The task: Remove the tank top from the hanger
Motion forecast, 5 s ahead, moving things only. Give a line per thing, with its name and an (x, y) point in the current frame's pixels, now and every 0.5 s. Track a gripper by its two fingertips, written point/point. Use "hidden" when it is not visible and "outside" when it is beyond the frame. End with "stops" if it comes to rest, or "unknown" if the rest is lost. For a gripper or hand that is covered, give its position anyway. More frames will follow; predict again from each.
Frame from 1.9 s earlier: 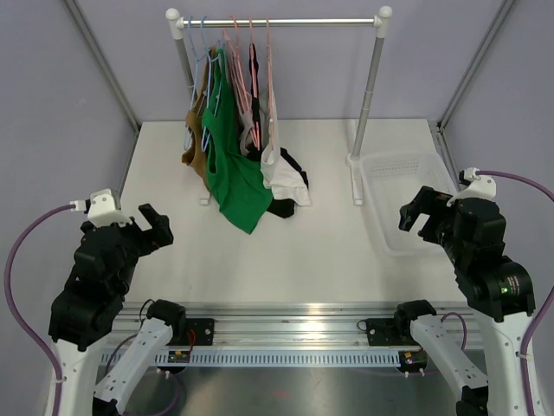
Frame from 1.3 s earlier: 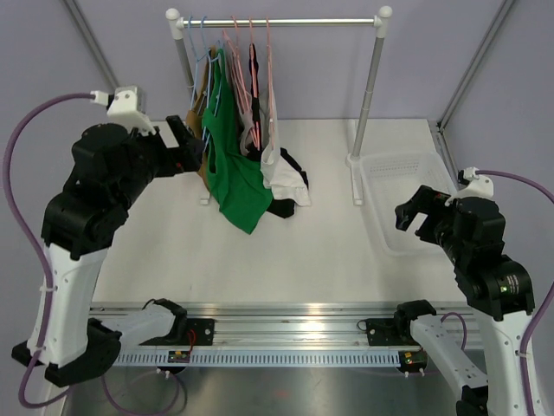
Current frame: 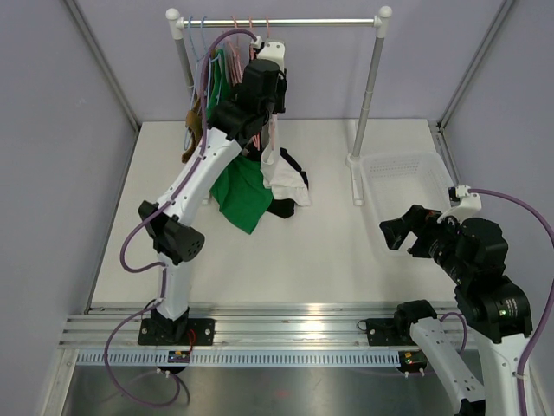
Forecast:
white tank top: (281, 169) (282, 165) (281, 148) (280, 196) (270, 225) (264, 243) (265, 243) (267, 243) (273, 241) (284, 237) (310, 252)
pink hanger: (270, 83) (277, 83) (268, 74) (277, 161) (263, 200) (253, 224) (252, 226) (249, 231) (253, 227) (269, 177) (276, 116)
robot's left gripper: (269, 94)/(278, 95) (273, 92)/(274, 93) (265, 85)/(265, 85) (265, 172)/(265, 172) (246, 238)/(246, 238) (240, 247)/(240, 247) (239, 249)/(240, 249) (237, 252)/(237, 252) (239, 256)/(239, 256) (253, 213)/(253, 213) (273, 160)/(274, 161)
robot's right gripper: (382, 223)/(413, 226) (380, 222)/(410, 225) (379, 222)/(409, 225) (365, 207)/(391, 206) (313, 202)/(325, 198) (295, 209)/(308, 204) (299, 204)/(305, 201) (315, 193)/(315, 193) (338, 183)/(338, 183) (344, 205)/(344, 205) (358, 227)/(358, 227)

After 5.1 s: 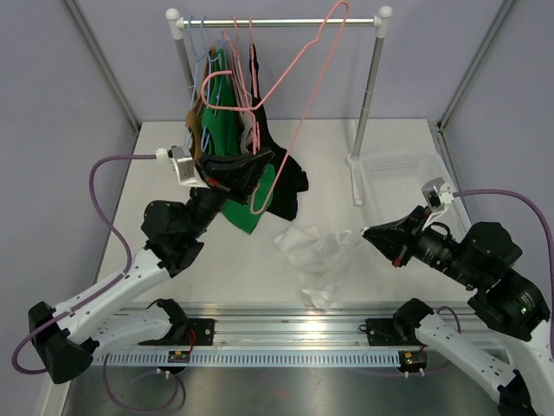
white tank top: (319, 259) (323, 264) (327, 269) (329, 271) (329, 271) (329, 271) (328, 271) (327, 263) (347, 202) (386, 186) (388, 199)
pink hanger: (275, 102) (279, 103) (283, 103) (278, 84) (274, 76) (280, 82) stops
robot's left gripper: (270, 150)/(270, 150) (252, 160)/(253, 160) (271, 144)/(272, 144) (278, 99)/(278, 99) (275, 90)/(275, 90) (259, 93)/(294, 92) (168, 136)/(206, 131) (167, 206)/(202, 206) (163, 214)/(199, 213) (151, 213)/(186, 206) (152, 205)/(187, 199)
robot's right gripper: (361, 229)/(361, 229) (330, 244)/(335, 243) (324, 242)/(350, 238) (327, 242)/(353, 238) (325, 246)/(351, 242) (321, 250)/(348, 248) (313, 274)/(340, 267) (325, 262)/(325, 262) (356, 179)/(356, 179) (407, 155)/(407, 155) (387, 163)/(417, 171)

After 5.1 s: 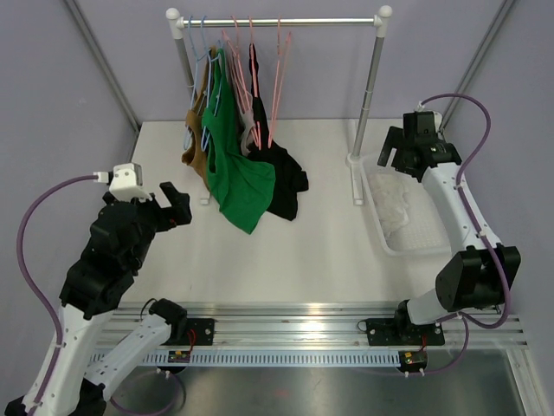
black tank top: (275, 163) (275, 163) (275, 163) (275, 163) (275, 163) (275, 162) (275, 155) (274, 147) (273, 146) (267, 171) (252, 216)
pink hanger: (255, 83) (255, 83) (255, 83) (255, 83) (255, 83) (254, 83) (253, 79) (252, 76) (250, 83) (243, 131) (223, 205)
robot's left gripper: (151, 201)/(187, 195) (164, 128)/(203, 122) (222, 98)/(252, 97) (251, 77)/(268, 77) (250, 76)/(269, 76) (250, 68)/(265, 68) (254, 79)/(262, 79) (258, 78)/(259, 78) (247, 62)/(248, 62) (238, 119)/(238, 119) (210, 200)/(210, 200)
robot's right gripper: (387, 162)/(418, 171) (371, 167)/(397, 177) (357, 196)/(375, 201) (356, 211)/(373, 213) (354, 213)/(369, 214) (354, 212)/(368, 213) (353, 212)/(367, 213) (352, 212)/(366, 213) (353, 211)/(366, 212) (354, 208)/(369, 207) (346, 204)/(358, 203)

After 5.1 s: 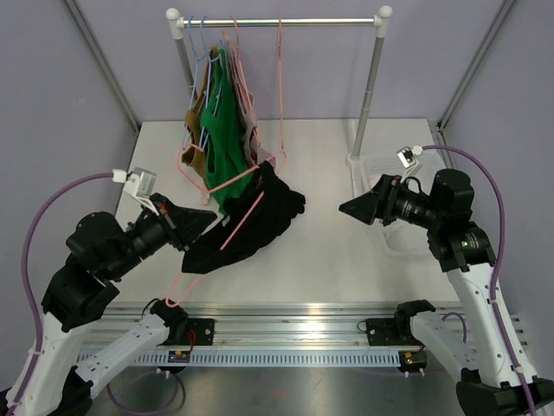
black tank top: (249, 222) (252, 233) (256, 237) (260, 238) (269, 235) (284, 232) (308, 235) (320, 242) (319, 250) stops
pink hanger: (221, 215) (231, 239) (237, 254) (241, 261) (251, 253) (264, 219) (264, 158) (255, 143) (244, 155) (252, 135) (271, 106)
robot's left gripper: (216, 213)/(216, 213) (242, 259)/(242, 259) (243, 259)/(243, 259) (243, 259)/(243, 259) (247, 259)/(248, 259) (249, 237)/(249, 238) (280, 194)/(280, 195) (253, 148)/(254, 149) (234, 159)/(234, 159) (259, 124)/(259, 124) (270, 99)/(271, 99)
robot's right gripper: (340, 207)/(352, 205) (283, 240)/(298, 232) (288, 233)/(298, 228) (305, 224)/(305, 224) (332, 214)/(332, 214) (354, 225)/(354, 225) (349, 242)/(349, 242) (372, 237)/(372, 237) (316, 243)/(342, 236) (321, 236)/(347, 230) (333, 238)/(360, 231)

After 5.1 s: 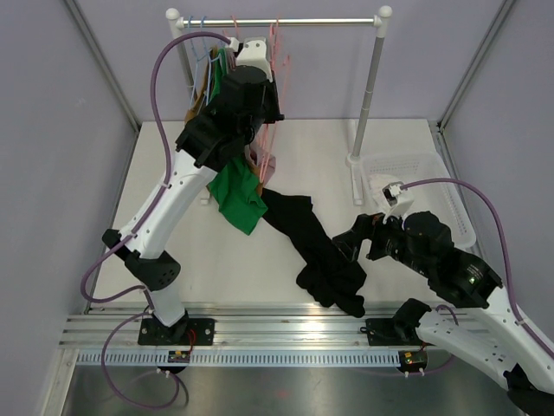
black tank top: (319, 252) (319, 252) (319, 252) (319, 252) (319, 252) (319, 252) (319, 252) (314, 247) (324, 225) (356, 190) (385, 188)
pink hanger: (274, 102) (281, 86) (287, 75) (291, 73) (294, 76) (300, 82) (299, 82) (301, 82) (301, 81) stops
robot's left gripper: (273, 97)/(274, 97) (285, 82)/(286, 82) (291, 63)/(291, 63) (293, 66)/(293, 66) (295, 69)/(296, 69) (287, 68)/(320, 70) (203, 72)/(245, 71) (149, 174)/(188, 171) (158, 209)/(196, 210) (140, 208)/(178, 202) (137, 206)/(174, 199)
robot's right gripper: (334, 238)/(360, 230) (333, 238)/(360, 230) (327, 247)/(352, 239) (324, 248)/(347, 239) (325, 249)/(348, 240) (321, 249)/(345, 240) (314, 250)/(343, 245) (308, 255)/(329, 250) (321, 233)/(321, 233) (364, 160)/(364, 160) (432, 147)/(432, 147)

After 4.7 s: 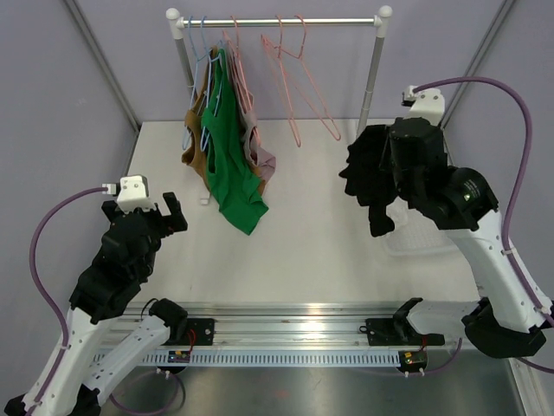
black tank top: (374, 174) (391, 195) (399, 206) stops
mauve tank top: (252, 128) (252, 128) (252, 128) (252, 128) (252, 128) (252, 128) (254, 126) (252, 113) (260, 152) (251, 208) (260, 242)
pink hanger: (241, 82) (241, 82) (241, 82) (241, 82) (241, 82) (241, 82) (246, 78) (237, 73) (244, 116) (224, 178) (253, 234)
green tank top: (229, 159) (229, 159) (229, 159) (229, 159) (229, 159) (229, 159) (229, 159) (228, 158) (224, 154) (221, 146) (221, 146)
brown tank top: (210, 139) (210, 139) (210, 139) (210, 139) (210, 139) (210, 139) (210, 139) (221, 140) (231, 140) (237, 142) (237, 142)
robot's left gripper: (139, 207)/(177, 202) (138, 206)/(176, 199) (154, 193)/(190, 188) (169, 123)/(206, 119) (216, 96)/(249, 93) (236, 92)/(254, 91) (246, 93)/(247, 93) (238, 80)/(238, 80) (241, 127)/(242, 127) (216, 201)/(217, 201) (246, 263)/(246, 263)
robot's right gripper: (394, 144)/(394, 144) (425, 163)/(425, 163) (391, 174)/(421, 184) (364, 165)/(386, 173) (355, 196)/(371, 202) (354, 205)/(369, 209) (354, 206)/(368, 210) (354, 207)/(368, 211) (355, 203)/(370, 206) (346, 209)/(359, 208) (314, 237)/(326, 234)

